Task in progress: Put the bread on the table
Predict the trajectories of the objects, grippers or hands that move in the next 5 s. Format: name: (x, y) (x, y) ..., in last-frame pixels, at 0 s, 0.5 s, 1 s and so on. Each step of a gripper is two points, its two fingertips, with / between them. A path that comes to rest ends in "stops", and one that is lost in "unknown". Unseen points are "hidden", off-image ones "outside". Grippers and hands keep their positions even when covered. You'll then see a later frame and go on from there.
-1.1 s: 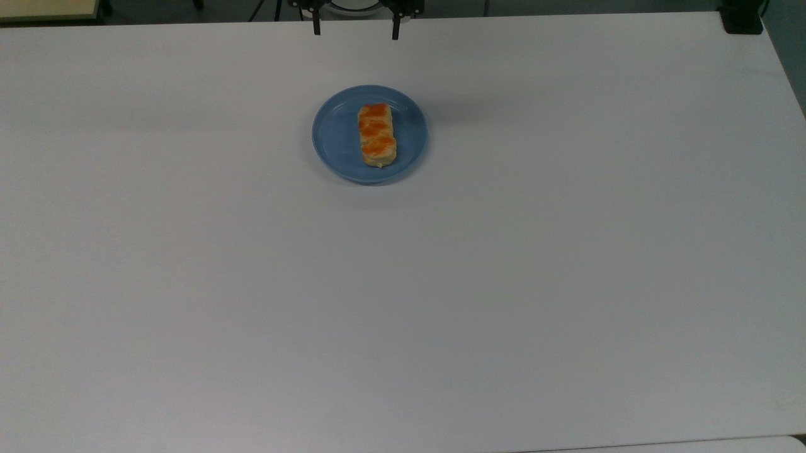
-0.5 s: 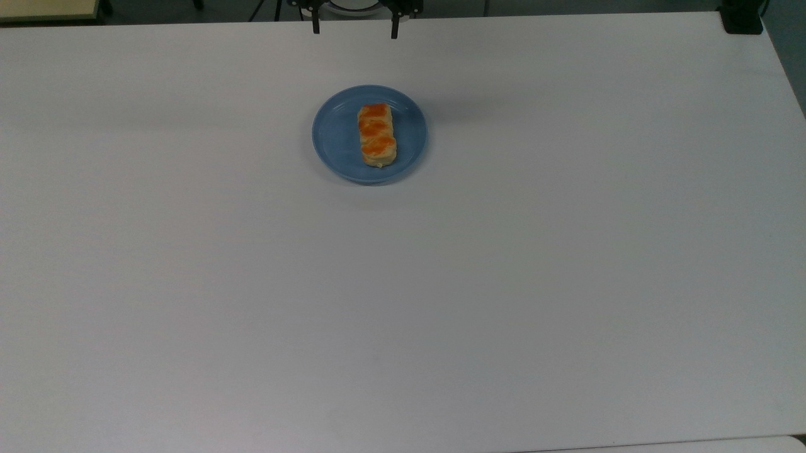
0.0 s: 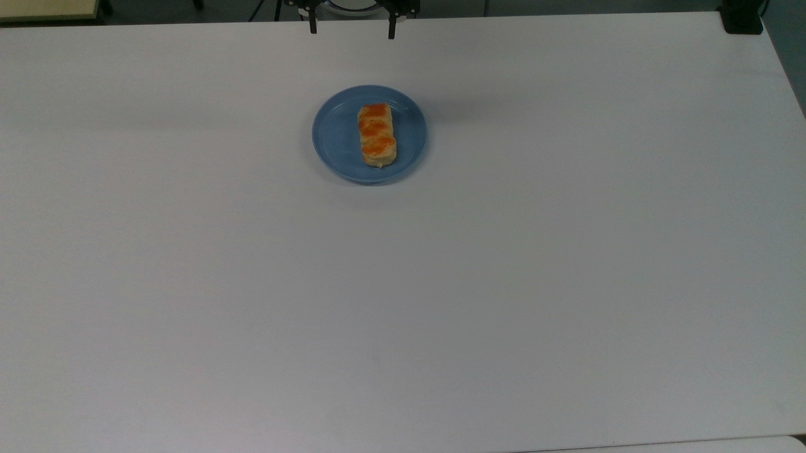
golden bread roll: (377, 135) (377, 135) (377, 135) (377, 135) (377, 135) (376, 136) (370, 130) (347, 119) (222, 110) (189, 128) (190, 132)
black two-finger gripper: (314, 33)/(392, 38) (323, 23)/(397, 25) (336, 50)/(403, 50) (345, 104)/(404, 101) (348, 130)/(404, 127) (360, 137)/(393, 135) (355, 130)/(384, 128) (332, 116)/(361, 116) (208, 107)/(237, 108) (172, 124)/(206, 126) (159, 132)/(217, 132)

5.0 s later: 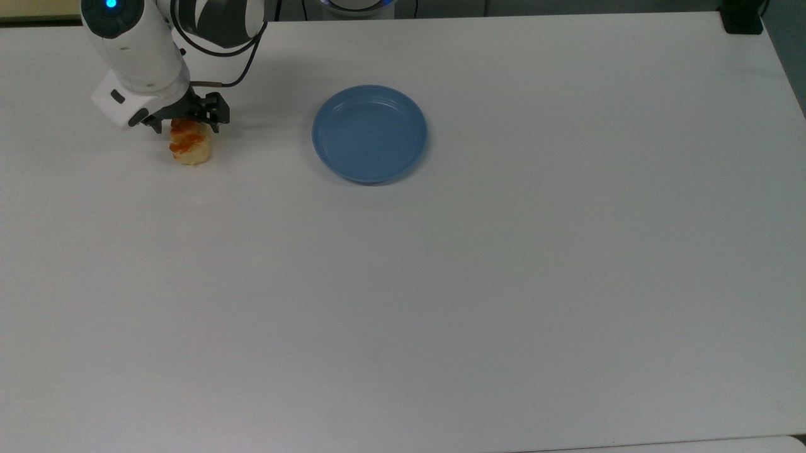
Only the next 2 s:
black two-finger gripper: (159, 132)/(217, 132) (203, 125)/(267, 126) (309, 101)/(378, 105) (317, 33)/(394, 36) (293, 21)/(371, 26)

